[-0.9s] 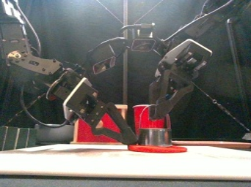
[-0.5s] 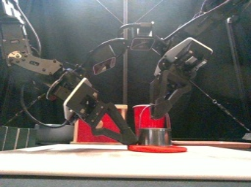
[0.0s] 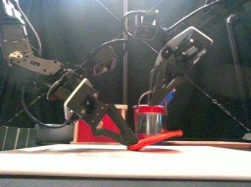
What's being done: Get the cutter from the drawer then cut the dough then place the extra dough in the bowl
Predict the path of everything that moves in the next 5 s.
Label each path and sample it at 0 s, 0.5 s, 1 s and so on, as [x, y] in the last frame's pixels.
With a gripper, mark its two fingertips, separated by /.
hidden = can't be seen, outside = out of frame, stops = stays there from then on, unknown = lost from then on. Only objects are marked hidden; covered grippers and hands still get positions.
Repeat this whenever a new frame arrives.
metal cutter with handle: [151, 117] [186, 109] [200, 127] [206, 134] stops
red dough: [155, 140] [157, 148] [156, 145] [153, 143] [150, 147] [150, 147] [150, 147] [152, 146] [154, 134] [138, 91] [109, 78]
robot's left gripper: [123, 135]/[126, 135] [123, 134]/[126, 134] [126, 120]/[130, 119] [128, 109]/[132, 106] [128, 107]/[135, 101] [128, 129]/[135, 127] [127, 136]/[132, 136] [130, 138]/[133, 139] [143, 99]/[145, 96] [124, 69]/[127, 64] [92, 63]/[95, 59]
robot's right gripper: [158, 88]/[154, 91] [195, 95]/[191, 97] [204, 106]/[195, 109] [204, 105]/[192, 110] [204, 105]/[192, 110] [203, 104]/[192, 109] [204, 103]/[192, 109] [205, 103]/[193, 109] [203, 102]/[192, 108] [199, 98]/[188, 105] [171, 74]/[164, 84]

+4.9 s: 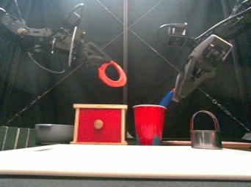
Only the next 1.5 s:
red dough: [113, 75] [92, 92] [71, 110] [55, 125]
robot's left gripper: [99, 62]/[101, 58] [67, 83]/[71, 81] [58, 102]/[60, 100] [55, 103]/[61, 99]
robot's right gripper: [178, 82]/[171, 91] [156, 57]/[151, 69] [155, 59]/[150, 71] [155, 62]/[150, 73]

